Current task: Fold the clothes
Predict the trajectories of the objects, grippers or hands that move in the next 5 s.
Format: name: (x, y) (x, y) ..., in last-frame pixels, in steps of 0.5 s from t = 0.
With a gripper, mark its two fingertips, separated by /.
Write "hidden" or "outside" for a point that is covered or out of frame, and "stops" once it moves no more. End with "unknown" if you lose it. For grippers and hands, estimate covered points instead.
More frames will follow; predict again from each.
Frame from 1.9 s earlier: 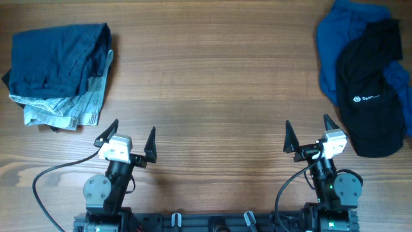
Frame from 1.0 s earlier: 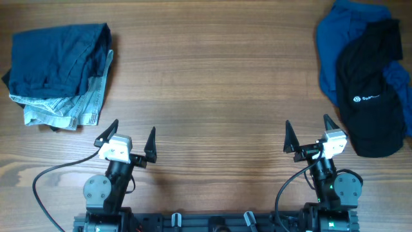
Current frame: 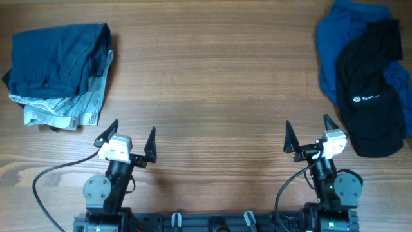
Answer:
robot's left gripper: (119, 120)/(153, 127) (119, 120)/(153, 127) (123, 120)/(156, 128) (129, 53)/(163, 59) (164, 41)/(191, 44) (186, 60)/(214, 59) (187, 68)/(216, 62) (182, 68)/(211, 61) (181, 68)/(211, 61) (180, 70)/(210, 63) (176, 69)/(206, 62)
robot's right gripper: (289, 121)/(323, 115) (289, 121)/(324, 115) (296, 116)/(334, 109) (314, 36)/(358, 29) (301, 42)/(331, 47) (348, 62)/(372, 85) (374, 80)/(395, 107) (388, 84)/(406, 110) (370, 92)/(380, 106) (366, 94)/(375, 108) (367, 99)/(369, 102)

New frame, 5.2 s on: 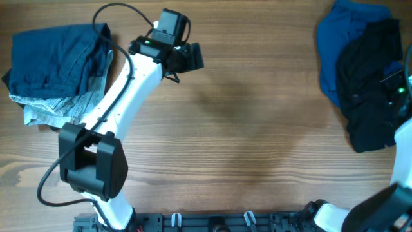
black t-shirt: (370, 84) (370, 84) (335, 87) (290, 89) (246, 92) (230, 92) (221, 91) (207, 87) (173, 72) (161, 72) (148, 63)
robot's left gripper: (169, 67)/(197, 59) (132, 57)/(162, 42) (134, 60)/(163, 46) (134, 61)/(163, 46) (115, 53)/(147, 36) (133, 63)/(165, 52) (188, 84)/(198, 84) (161, 7)/(161, 7) outside outside outside
robot's right gripper: (390, 72)/(390, 72) (350, 79)/(361, 93) (355, 93)/(362, 102) (346, 41)/(347, 41) (228, 57)/(229, 57) (246, 84)/(270, 85) (265, 78)/(290, 81) (257, 78)/(281, 78) (230, 63)/(253, 56) (218, 81)/(237, 82) (205, 92)/(224, 91)

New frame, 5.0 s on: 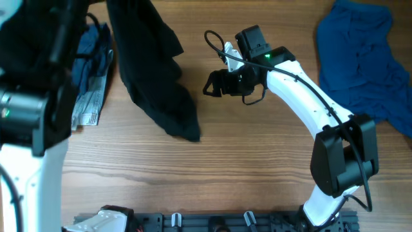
black t-shirt: (148, 63) (136, 70) (135, 72) (141, 70) (162, 63) (182, 69) (187, 69) (192, 85) (202, 122) stops
robot's left gripper: outside outside outside outside outside (62, 3)/(62, 3) (77, 9)/(77, 9) (99, 35)/(99, 35) (139, 65)/(139, 65) (142, 62)/(142, 62) (145, 59)/(145, 59)
robot's right gripper: (205, 92)/(224, 91) (192, 116)/(212, 109) (185, 143)/(195, 125) (190, 145)/(191, 139) (225, 61)/(225, 61) (329, 80)/(330, 80) (336, 68)/(337, 68) (324, 90)/(324, 90) (299, 122)/(300, 122) (259, 78)/(281, 79) (215, 113)/(230, 113)

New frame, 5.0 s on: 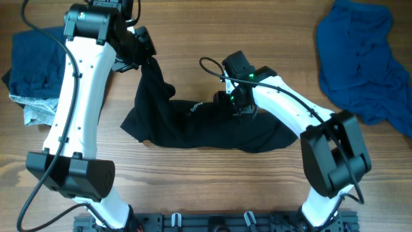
black t-shirt: (203, 121) (210, 109) (205, 98) (196, 98) (196, 99) (197, 100) (200, 101) (201, 102) (202, 102) (206, 89) (208, 85)
robot's left gripper: (145, 59)/(145, 59) (145, 58)/(145, 58) (117, 9)/(117, 9) (127, 37)/(127, 37) (127, 40)/(127, 40) (127, 41)/(127, 41) (127, 42)/(127, 42) (129, 45)/(129, 45) (129, 45)/(129, 45) (122, 40)/(122, 40) (62, 8)/(62, 8)
robot's right gripper: (214, 113)/(230, 113) (248, 102)/(248, 102) (289, 56)/(290, 56) (221, 64)/(234, 61) (181, 80)/(199, 67) (199, 84)/(199, 84) (265, 93)/(266, 94) (241, 64)/(257, 62) (242, 74)/(257, 70) (258, 68)/(258, 68) (381, 11)/(381, 11)

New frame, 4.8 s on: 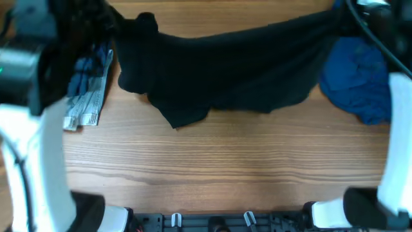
black t-shirt: (216, 66) (192, 122) (210, 100) (213, 87) (212, 98) (212, 104) (211, 106) stops
robot's left gripper: (99, 9)/(99, 9) outside outside outside (140, 16)/(140, 16) (148, 55)/(149, 55) (138, 70)/(156, 65) (134, 48)/(158, 41) (155, 60)/(171, 63) (164, 75)/(164, 75) (153, 86)/(154, 86)
robot's right gripper: (344, 8)/(344, 8) (409, 53)/(409, 53) (331, 40)/(332, 40) (287, 22)/(288, 22) (292, 43)/(292, 43) (302, 62)/(302, 62) (297, 68)/(310, 71) (301, 49)/(318, 53) (297, 52)/(313, 55) stops

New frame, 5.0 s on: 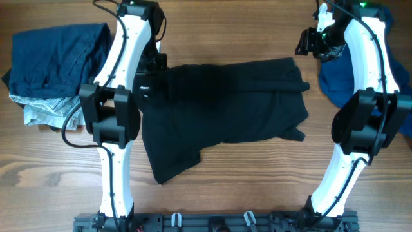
robot's left gripper: (153, 86)/(154, 86) (143, 83)/(157, 81) (169, 114)/(188, 109) (176, 170)/(187, 166) (174, 172)/(186, 168) (159, 193)/(171, 181) (165, 185)/(171, 178) (169, 164)/(169, 164) (162, 159)/(162, 159) (160, 155)/(160, 155) (148, 143)/(148, 143)
robot's right gripper: (297, 52)/(314, 55) (303, 59)/(325, 64) (310, 107)/(338, 119) (298, 111)/(322, 123) (298, 110)/(322, 121) (298, 108)/(323, 118) (296, 108)/(321, 118) (295, 111)/(317, 120) (289, 127)/(306, 135) (296, 136)/(297, 136) (311, 130)/(311, 130)

